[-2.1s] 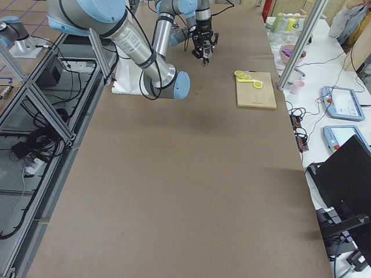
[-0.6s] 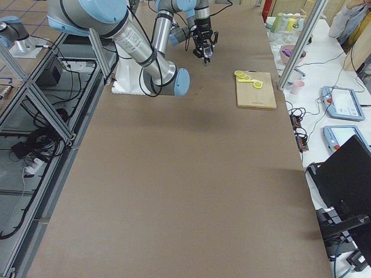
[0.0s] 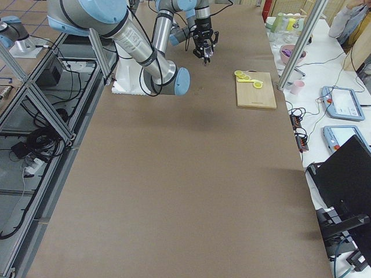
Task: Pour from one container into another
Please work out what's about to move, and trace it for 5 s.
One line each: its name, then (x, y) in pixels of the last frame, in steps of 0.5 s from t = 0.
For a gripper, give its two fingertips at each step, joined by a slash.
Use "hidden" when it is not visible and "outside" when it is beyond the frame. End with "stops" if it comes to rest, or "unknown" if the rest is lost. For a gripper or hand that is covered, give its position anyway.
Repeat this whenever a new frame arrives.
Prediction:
clear glass cup: (208, 51) (209, 50) (209, 49) (210, 48) (212, 47) (215, 49) (219, 51) (222, 67) hidden hidden hidden
steel jigger: (206, 58) (207, 58) (207, 59) (207, 59) (207, 59) (207, 59) (207, 59) hidden hidden hidden (223, 34)
robot's left gripper: (209, 62)/(206, 63) (209, 62)/(206, 63) (209, 62)/(206, 63) (209, 62)/(206, 63) (209, 63)/(206, 64) (209, 63)/(206, 64) (209, 63)/(207, 64) (217, 57)/(214, 58) (223, 49)/(221, 50) (227, 42)/(225, 43) (225, 35)/(223, 36)
robot's right gripper: (204, 54)/(212, 53) (205, 54)/(213, 52) (205, 54)/(212, 52) (204, 52)/(212, 50) (208, 49)/(216, 47) (211, 50)/(219, 48) (215, 54)/(224, 53) (218, 69)/(227, 68) (222, 86)/(232, 85) (229, 110)/(239, 110) (231, 134)/(242, 133)

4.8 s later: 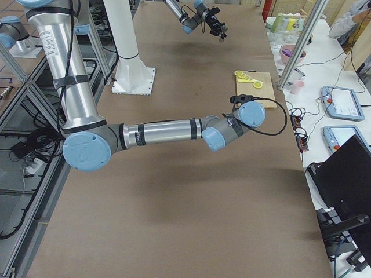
clear glass cup: hidden hidden hidden (248, 130) (244, 122) (240, 112) (235, 110) (229, 113) (224, 117) (220, 123) hidden
robot's right gripper: (231, 127)/(241, 127) (232, 140)/(242, 140) (237, 137)/(248, 137) (242, 129)/(253, 130) (243, 117)/(254, 119) (238, 107)/(249, 109) (228, 109)/(238, 111) (224, 112)/(233, 114) (222, 114)/(231, 116) (219, 120)/(227, 123) (214, 130)/(222, 133)

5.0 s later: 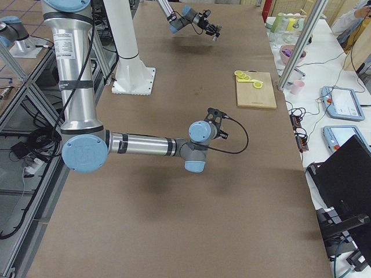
robot's right gripper: (214, 130)/(223, 133) (212, 135)/(220, 138) stops

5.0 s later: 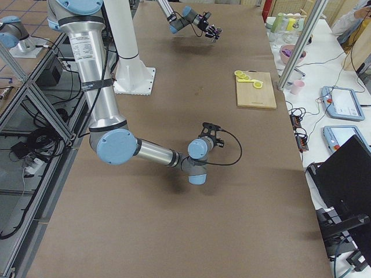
robot's left gripper: (219, 36)/(218, 38) (220, 34)/(219, 36) (222, 30)/(221, 32) (223, 27)/(222, 28) (221, 30)/(220, 32) (220, 31)/(220, 33) (220, 32)/(219, 34) (220, 33)/(219, 35) stops
robot's right gripper: (212, 137)/(219, 140) (212, 137)/(219, 139) (211, 137)/(219, 139) (210, 137)/(218, 139) (210, 137)/(218, 139) (208, 136)/(219, 139) (206, 135)/(221, 140) (207, 135)/(222, 139) (211, 136)/(227, 140) (217, 136)/(233, 141) (225, 140)/(240, 148)

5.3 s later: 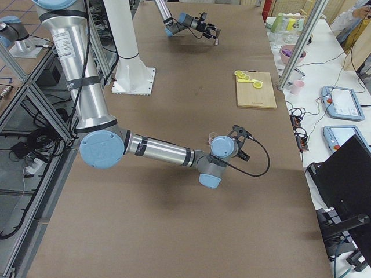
robot's left gripper: (219, 30)/(216, 37) (217, 27)/(215, 34) (212, 20)/(209, 26) (205, 14)/(200, 21) (206, 15)/(200, 23) (210, 19)/(203, 27) (211, 23)/(205, 29) (212, 22)/(207, 26) (212, 8)/(211, 13) outside/(210, 5) outside
robot's right gripper: (230, 146)/(245, 156) (239, 157)/(250, 172) (239, 171)/(243, 190) (237, 183)/(235, 203) (238, 181)/(236, 201) (239, 178)/(239, 198) (239, 175)/(239, 195) (239, 173)/(239, 192) (237, 171)/(237, 191) (236, 169)/(236, 188) (236, 168)/(236, 187)

